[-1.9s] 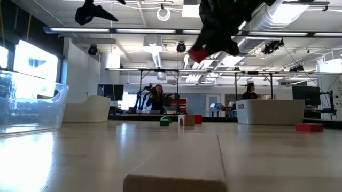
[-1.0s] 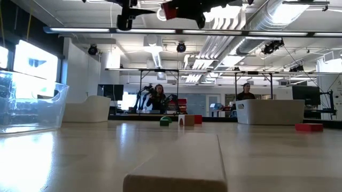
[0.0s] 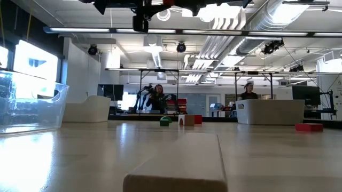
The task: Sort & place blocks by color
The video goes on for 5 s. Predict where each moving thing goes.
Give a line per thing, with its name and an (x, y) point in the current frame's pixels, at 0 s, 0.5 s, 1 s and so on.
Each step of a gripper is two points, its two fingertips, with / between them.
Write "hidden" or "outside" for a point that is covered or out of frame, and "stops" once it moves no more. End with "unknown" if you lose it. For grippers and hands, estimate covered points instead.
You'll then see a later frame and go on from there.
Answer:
small red block: (168, 1) (168, 0) (156, 12) (137, 31) (117, 51) hidden hidden hidden hidden hidden hidden
robot's left gripper: (170, 5)/outside (170, 1)/outside (169, 11)/(170, 2) (160, 14)/(161, 6) (121, 52)/(125, 49) (99, 68)/(104, 68) (92, 84)/(96, 86) (88, 86)/(96, 89) (85, 83)/(94, 86) (88, 73)/(97, 75) (88, 70)/(97, 72)
robot's right gripper: outside/(167, 0) outside (168, 8)/(169, 15) (168, 10)/(170, 17) (172, 24)/(177, 31) (179, 40)/(185, 47) (179, 59)/(188, 67) (178, 87)/(188, 92) (179, 102)/(190, 106) (180, 116)/(191, 119) (183, 121)/(189, 123)

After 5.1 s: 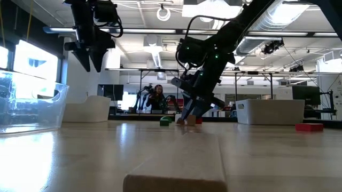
wooden arch block: (186, 120) (178, 97) (167, 64) (160, 40) (158, 25) (157, 19) (147, 23) (124, 34) (92, 44) (34, 54) (4, 69)
robot's left gripper: (89, 71)/(98, 72) (105, 70)/(114, 64) (131, 55)/(136, 44) (144, 40)/(146, 26) (151, 32)/(153, 16) (153, 24)/(154, 7) (153, 19)/(153, 12) (140, 32)/(140, 24) (96, 43)/(96, 35) (43, 49)/(39, 41) (7, 65)/outside
robot's right gripper: (183, 121)/(189, 123) (177, 96)/(181, 99) (167, 63)/(169, 69) (161, 37)/(161, 45) (161, 22)/(159, 30) (160, 15)/(158, 24) (160, 15)/(158, 24) (163, 20)/(160, 37) (169, 49)/(170, 63) (180, 76)/(183, 84) (200, 91)/(204, 97)

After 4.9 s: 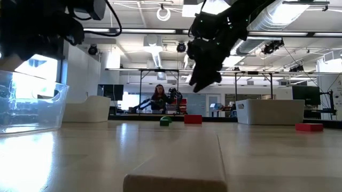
wooden arch block: (5, 66) (2, 76) (5, 87) (17, 118) stops
robot's left gripper: (12, 63)/(5, 55) (3, 74)/outside (4, 77)/outside (7, 76)/outside (49, 55)/(40, 44) (75, 45)/(70, 36) (76, 45)/(71, 36) stops
robot's right gripper: (190, 86)/(194, 92) (258, 99)/(256, 104) (290, 93)/(281, 96) (282, 73)/(272, 77) (300, 86)/(288, 88) (299, 94)/(286, 96) (306, 104)/(288, 106) (313, 119)/(293, 119) (313, 129)/(294, 127) (312, 130)/(300, 128) (309, 124)/(301, 124)

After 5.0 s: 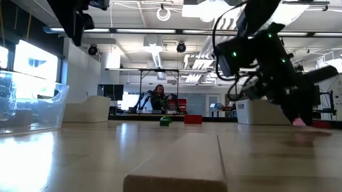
flat red rectangular block: (312, 123) (243, 90) (198, 58) (176, 27) hidden hidden hidden hidden hidden hidden (150, 19)
robot's left gripper: (78, 46)/(72, 38) (90, 50)/(87, 44) (104, 51)/(105, 46) (138, 26)/(139, 12) outside outside outside outside outside outside (152, 17)/(152, 15)
robot's right gripper: (309, 124)/(301, 124) (235, 84)/(233, 86) (192, 52)/(193, 55) (172, 19)/(173, 23) outside outside outside outside outside outside outside

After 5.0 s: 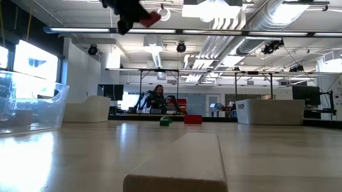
flat red rectangular block: (150, 19) (115, 56) (95, 75) (85, 86) hidden hidden hidden hidden hidden hidden hidden
green rectangular block: (164, 123) (164, 123) (164, 123) (164, 123) (164, 123) (164, 123) (164, 123) (164, 123) (164, 123) (164, 123) (173, 118)
robot's left gripper: (150, 20)/(150, 19) (113, 57)/(113, 56) (92, 75)/(94, 76) (82, 87)/(84, 87) (81, 87)/(86, 87) stops
robot's right gripper: outside outside outside/(175, 2) (164, 8)/(167, 17) (155, 40)/(161, 47) (151, 64)/(158, 69) (151, 76)/(161, 82) (160, 83)/(171, 87) (157, 106)/(170, 108) (159, 120)/(170, 121) (162, 126)/(168, 127)

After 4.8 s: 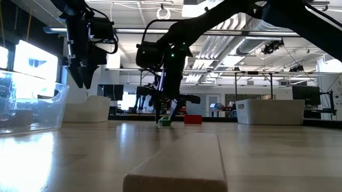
green rectangular block: (164, 123) (182, 112) (200, 101) (221, 93) (245, 88) hidden hidden hidden hidden hidden hidden
robot's left gripper: (81, 87)/(88, 88) (82, 87)/(87, 88) (82, 87)/(87, 88) (82, 87)/(87, 88) (83, 87)/(88, 88) (85, 87)/(90, 88) (87, 87)/(92, 87) (88, 87)/(93, 87) (88, 87)/(93, 87) (91, 86)/(97, 86) (91, 86)/(96, 86)
robot's right gripper: (158, 124)/(168, 126) (164, 125)/(169, 125) (192, 103)/(196, 102) (215, 95)/(218, 93) (245, 90)/(248, 87) (250, 93)/(255, 92) (252, 100)/(259, 99) (250, 99)/(262, 97) (244, 80)/(257, 82) (252, 73)/(269, 77) (289, 54)/(312, 61)

